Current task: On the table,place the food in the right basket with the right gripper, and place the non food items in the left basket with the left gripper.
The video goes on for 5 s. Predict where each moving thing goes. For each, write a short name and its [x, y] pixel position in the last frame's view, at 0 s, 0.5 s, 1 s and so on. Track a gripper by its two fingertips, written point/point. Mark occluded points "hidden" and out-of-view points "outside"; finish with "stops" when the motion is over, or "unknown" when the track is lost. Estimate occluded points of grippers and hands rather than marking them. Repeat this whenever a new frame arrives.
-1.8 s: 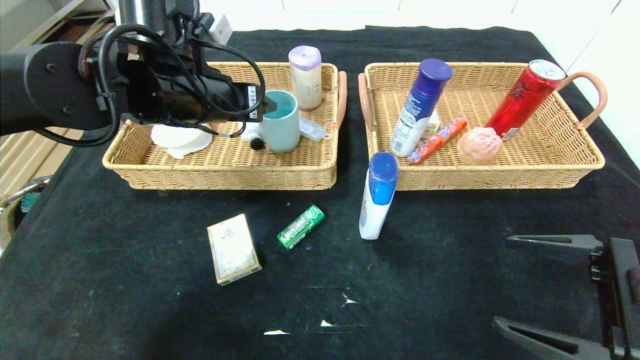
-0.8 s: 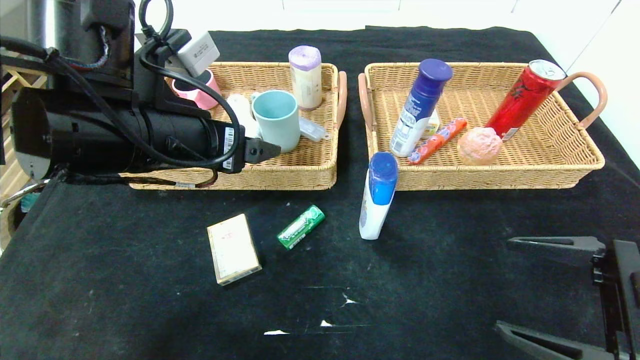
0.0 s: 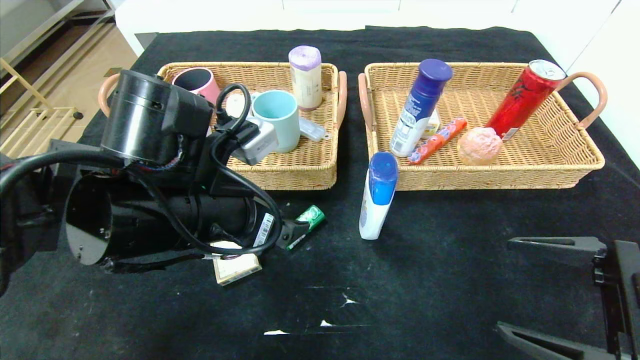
robot's left gripper: [257, 198]/[308, 226] [266, 198]/[315, 225] [265, 201]/[314, 228] [228, 210]/[286, 224] [200, 234]/[263, 224] [193, 255]/[255, 240] [199, 256]/[259, 241] [207, 253]/[264, 237] [219, 250]/[254, 241] stops
robot's right gripper: [506, 335]/[511, 251] [505, 336]/[510, 252] [504, 338]/[510, 253] [503, 338]/[508, 254] [500, 338]/[506, 255] [498, 340]/[504, 257] [498, 340]/[504, 257] [498, 339]/[504, 256] [498, 339]/[504, 256] [496, 340]/[503, 258] [505, 312]/[519, 245]

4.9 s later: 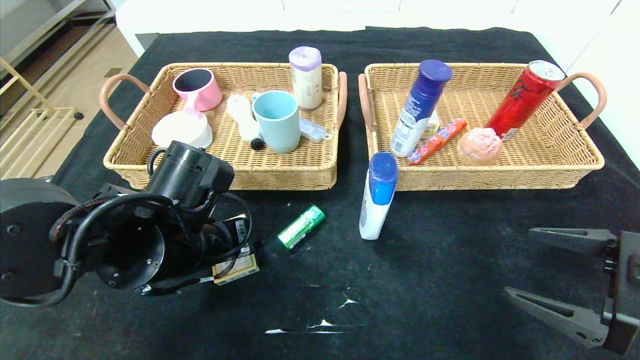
cream card box: [232, 249] [225, 246] [206, 208] [186, 167] [187, 126] [200, 118] [208, 126] [215, 140] stops
robot's left gripper: [220, 251]/[254, 243] [213, 246]/[247, 238] [198, 224]/[235, 218] [173, 171]/[210, 162] [172, 121]/[207, 112] [187, 118]/[218, 111] [191, 123]/[225, 116] [185, 126]/[231, 117] [179, 138]/[231, 128] [193, 160]/[249, 154] [217, 204]/[279, 210]
robot's right gripper: [512, 298]/[530, 239] [496, 341]/[502, 259] [497, 342]/[503, 259] [498, 340]/[504, 257] [500, 335]/[507, 253] [500, 329]/[508, 248] [500, 330]/[508, 249] [500, 332]/[508, 250] [503, 330]/[511, 248] [504, 323]/[514, 244] [491, 323]/[502, 249]

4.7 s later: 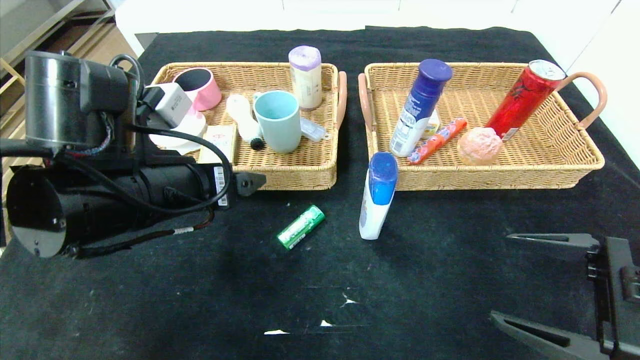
robot's left gripper: [206, 180]/[264, 178] [241, 224]/[306, 239] [279, 254]/[346, 284] [321, 229]/[390, 253] [330, 228]/[397, 253] [341, 205]/[408, 228] [344, 186]/[408, 204] [351, 187]/[412, 205] [368, 195]/[393, 202] stops
robot's right gripper: [499, 323]/[509, 246] [487, 320]/[499, 249] [487, 312]/[500, 243] [494, 298]/[509, 233] [496, 296]/[512, 231] [500, 296]/[515, 229] [502, 296]/[517, 229] [502, 297]/[517, 230] [502, 299]/[517, 230] stops

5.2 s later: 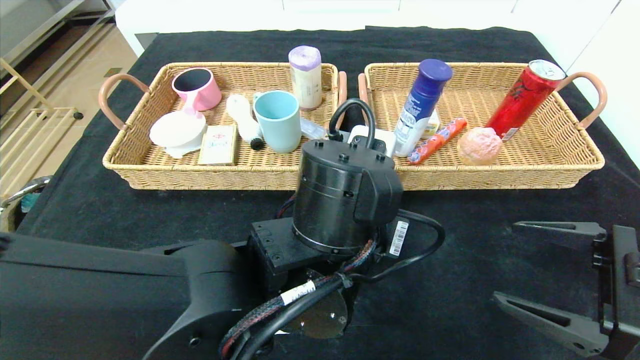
white shampoo bottle with blue cap: hidden [346, 168] [318, 130] [289, 90] [291, 93] [301, 105] [312, 115] [319, 120] stops
robot's left gripper: [368, 193]/[392, 200] [347, 168]/[373, 174] [304, 121]/[331, 125] [294, 89]/[319, 93] [301, 98]/[322, 101] [308, 107]/[327, 111] [302, 108]/[338, 116] [292, 117]/[342, 131] [272, 142]/[329, 165] [270, 187]/[323, 219] [277, 205]/[326, 237]

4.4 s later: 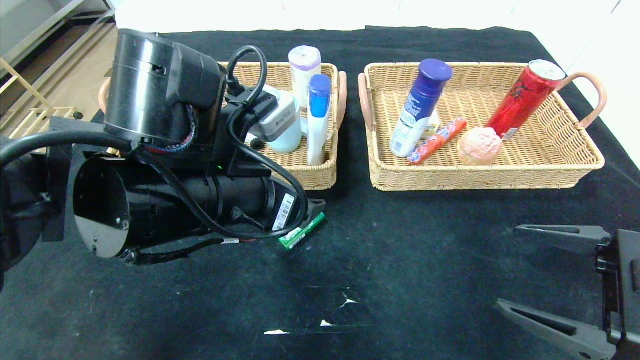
green gum pack: [301, 227] [301, 227] [301, 227] [301, 227] [301, 227] [301, 227] [300, 227] [299, 227] [328, 215] [359, 203] [392, 199]
robot's left gripper: [270, 179]/[324, 209] [275, 203]/[325, 236] [281, 204]/[327, 234] [285, 207]/[329, 236] [293, 212]/[323, 231] [301, 220]/[314, 228] [301, 222]/[314, 230] [301, 220]/[314, 228] [314, 204]/[329, 211] [362, 202]/[380, 206] [397, 200]/[416, 202]
robot's right gripper: [505, 311]/[518, 237] [508, 311]/[520, 236] [510, 313]/[521, 236] [509, 315]/[521, 238] [509, 315]/[521, 238] [509, 315]/[521, 238] [508, 318]/[519, 240] [509, 318]/[520, 240] [515, 304]/[527, 226] [522, 295]/[535, 218] [530, 293]/[542, 215]

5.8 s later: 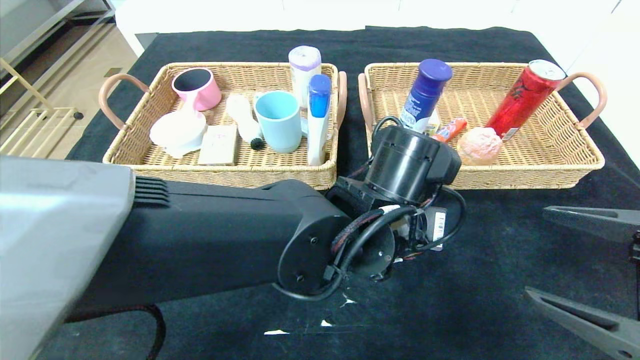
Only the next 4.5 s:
robot's left gripper: [411, 217]/[429, 220] [410, 219]/[428, 222] [405, 218]/[437, 224] [391, 222]/[441, 233] [360, 225]/[414, 251] [303, 225]/[356, 262] [250, 237]/[300, 282] [239, 233]/[289, 277] [232, 228]/[280, 267] [225, 223]/[272, 262]
robot's right gripper: [533, 300]/[544, 219] [530, 300]/[542, 220] [530, 301]/[541, 221] [530, 301]/[541, 221] [527, 295]/[540, 219] [516, 298]/[530, 224] [503, 301]/[517, 230] [483, 291]/[509, 231] [422, 269]/[477, 235] [391, 239]/[455, 231]

